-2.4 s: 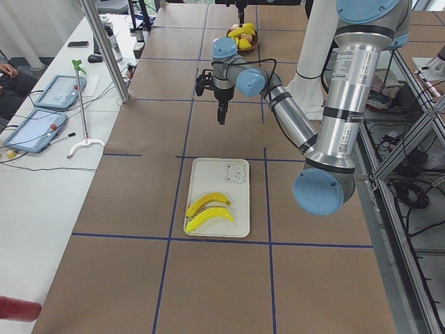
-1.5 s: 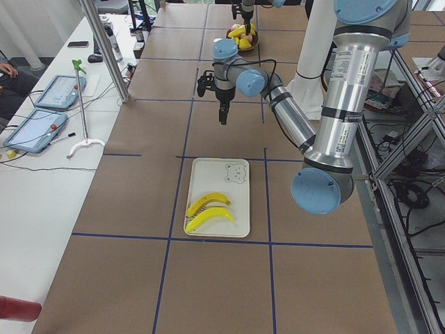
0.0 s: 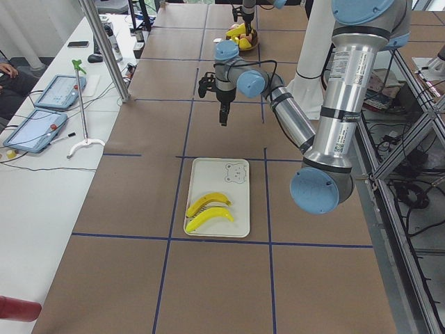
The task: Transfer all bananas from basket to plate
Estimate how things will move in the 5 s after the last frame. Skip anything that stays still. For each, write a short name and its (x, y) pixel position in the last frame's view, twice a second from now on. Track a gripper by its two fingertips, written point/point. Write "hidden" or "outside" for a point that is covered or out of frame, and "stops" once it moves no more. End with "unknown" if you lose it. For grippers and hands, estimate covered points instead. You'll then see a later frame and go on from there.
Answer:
yellow banana: (238, 31) (237, 29) (233, 31) (229, 33) (227, 38) (227, 44) hidden hidden hidden hidden hidden
robot's left gripper: (224, 126)/(228, 110) (225, 125)/(228, 110) (225, 124)/(229, 109) (228, 119)/(231, 104) (230, 108)/(233, 93) (225, 98)/(226, 82) (223, 87)/(223, 71) (221, 82)/(219, 65) (221, 79)/(219, 63) (226, 77)/(224, 62) (228, 74)/(226, 63)
robot's right gripper: (248, 36)/(247, 32) (246, 36)/(245, 32) (240, 39)/(240, 36) (236, 40)/(237, 40) (234, 39)/(234, 41) (234, 46)/(234, 49) (233, 60)/(234, 63) (238, 70)/(239, 72) (241, 72)/(242, 75) stops

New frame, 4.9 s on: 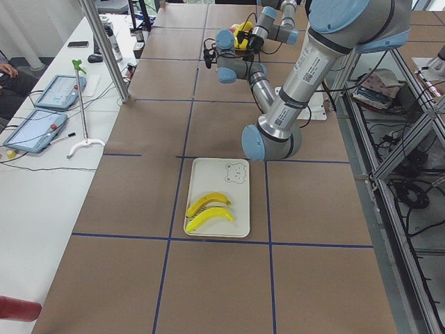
yellow banana: hidden hidden hidden (229, 72) (225, 81) (220, 94) (216, 106) (222, 118) (218, 134) (213, 150) (211, 164)
robot's left gripper: (228, 74)/(226, 62) (227, 72)/(226, 65) (227, 73)/(226, 66) (225, 75)/(224, 69) (218, 87)/(217, 81) (209, 103)/(208, 98) (208, 113)/(208, 108) (215, 126)/(213, 122) (210, 136)/(206, 132) (203, 162)/(198, 158) (203, 187)/(198, 182)
robot's right gripper: (241, 72)/(242, 75) (241, 72)/(242, 75) (241, 71)/(241, 75) (240, 68)/(242, 74) (241, 66)/(243, 69) (238, 58)/(242, 56) (235, 51)/(239, 45) (234, 46)/(236, 38) stops

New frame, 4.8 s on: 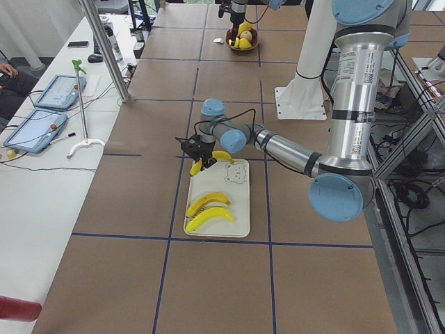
yellow banana: (211, 159) (210, 170) (210, 182) (210, 191) stops
robot's left gripper: (202, 178)/(197, 173) (203, 192)/(198, 188) (202, 197)/(195, 192) (202, 198)/(189, 187) (203, 184)/(191, 169) (210, 159)/(204, 143) (220, 137)/(217, 122) (223, 135)/(221, 120) stops
robot's right gripper: (233, 46)/(236, 37) (233, 46)/(236, 37) (233, 46)/(236, 38) (233, 46)/(236, 37) (233, 45)/(236, 37) (236, 42)/(237, 33) (237, 37)/(237, 28) (240, 30)/(238, 20) (241, 26)/(239, 18) (243, 27)/(239, 21) (245, 27)/(241, 21)

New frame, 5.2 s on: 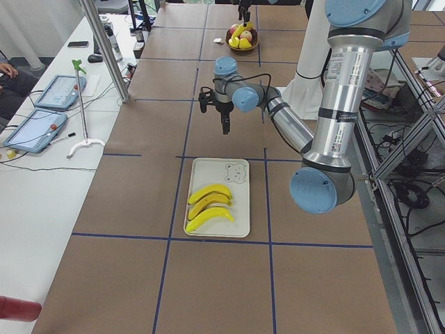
yellow banana: (242, 29) (242, 29) (242, 29) (242, 29) (241, 29) (241, 29) (239, 29) (237, 28) (231, 25) (226, 22) (226, 29)
robot's left gripper: (226, 134)/(224, 119) (226, 134)/(224, 119) (226, 134)/(224, 119) (227, 135)/(224, 120) (227, 134)/(225, 120) (227, 135)/(225, 120) (227, 135)/(225, 120) (227, 134)/(225, 119) (227, 133)/(225, 118) (227, 126)/(225, 111) (228, 118)/(227, 103)
robot's right gripper: (246, 28)/(241, 22) (247, 25)/(242, 18) (247, 23)/(239, 15) (248, 25)/(241, 18) (251, 29)/(244, 23) (250, 31)/(245, 26) (249, 30)/(245, 27) (247, 28)/(243, 24) (243, 24)/(240, 21) (237, 25)/(235, 23) (235, 30)/(234, 28)

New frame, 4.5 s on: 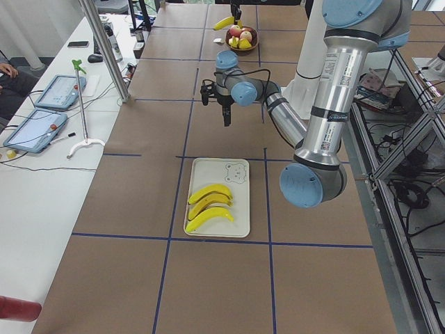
yellow banana: (226, 22) (226, 29) (227, 37) (227, 49) (229, 59) (232, 64) (235, 65) stops
robot's left gripper: (227, 126)/(225, 111) (228, 118)/(227, 103) (228, 108)/(229, 92) (227, 98)/(226, 82) (225, 91)/(222, 75) (225, 82)/(221, 65) (228, 74)/(224, 58) (230, 73)/(225, 58) (229, 72)/(226, 61) stops
robot's right gripper: (237, 25)/(235, 23) (235, 30)/(234, 28) (235, 41)/(234, 41) (235, 53)/(235, 53) (237, 63)/(237, 64) (240, 68)/(240, 69) stops

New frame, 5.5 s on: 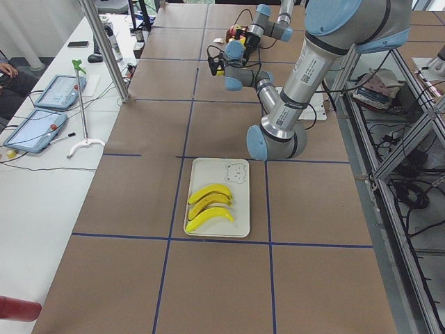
yellow banana: (234, 71) (232, 78) (230, 85) (228, 93) (223, 100) (213, 116) (202, 135) (200, 151) (200, 167) (201, 172) (203, 175)
robot's left gripper: (226, 75)/(224, 68) (218, 88)/(216, 82) (216, 98)/(214, 92) (222, 99)/(221, 94) (218, 108)/(217, 103) (203, 120)/(199, 116) (191, 144)/(185, 140) (193, 171)/(187, 167) (192, 183)/(185, 179) (196, 187)/(188, 182) (204, 189)/(188, 179)
robot's right gripper: (242, 67)/(241, 71) (239, 66)/(239, 67) (237, 56)/(240, 53) (240, 46)/(242, 40) (239, 36)/(239, 28) (239, 27)/(238, 19) stops

